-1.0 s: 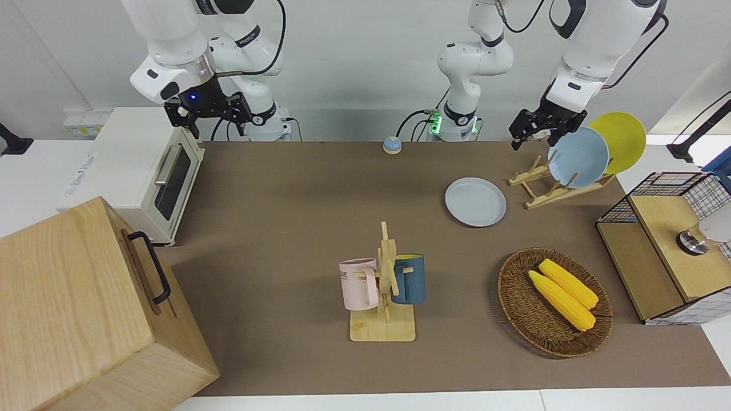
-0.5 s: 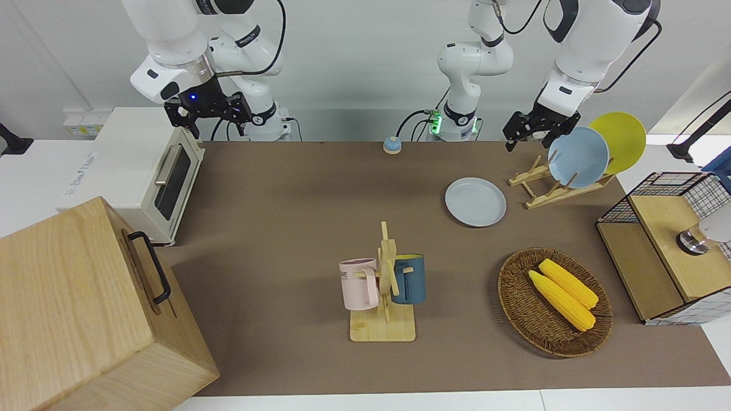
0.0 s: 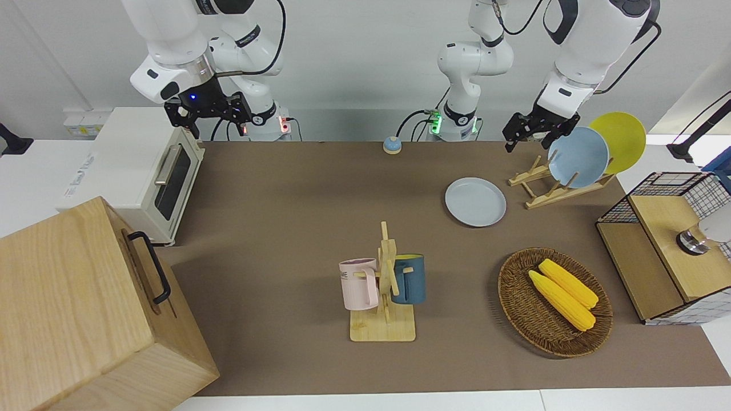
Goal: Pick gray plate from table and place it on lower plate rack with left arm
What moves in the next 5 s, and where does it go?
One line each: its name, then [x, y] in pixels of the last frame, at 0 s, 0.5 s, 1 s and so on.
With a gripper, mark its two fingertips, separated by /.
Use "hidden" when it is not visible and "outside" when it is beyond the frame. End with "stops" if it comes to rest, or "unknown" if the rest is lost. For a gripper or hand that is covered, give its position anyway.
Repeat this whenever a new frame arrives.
gray plate: [475, 202] [475, 202] [475, 202] [475, 202] [475, 202] [475, 202] [475, 202] [475, 203] [476, 200] [484, 181] [505, 165]
robot's left gripper: [510, 150]/[543, 147] [511, 158]/[544, 153] [513, 178]/[541, 172] [501, 186]/[527, 180] [492, 191]/[515, 184] [492, 194]/[501, 192] [496, 194]/[498, 193] [498, 195]/[499, 194] [499, 193]/[500, 193] [513, 169]/[514, 169] [526, 150]/[527, 149]

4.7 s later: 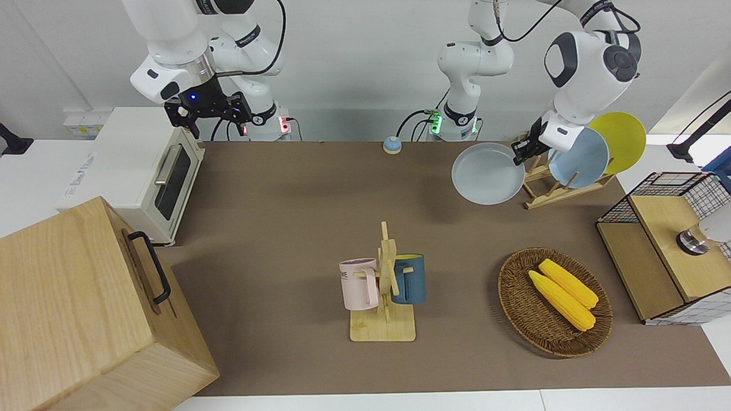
gray plate: [488, 174] [514, 161] [540, 148] [569, 147] [562, 161] [552, 171] [548, 172] stops
robot's left gripper: [517, 162]/[518, 162] [537, 144]/[538, 144] [571, 128]/[572, 128] [598, 120]/[599, 119] [584, 135]/[585, 134] [571, 145]/[572, 144] [561, 150]/[564, 147] [552, 160]/[573, 137] [547, 160]/[576, 139] [511, 158]/[544, 146] [515, 145]/[549, 142]

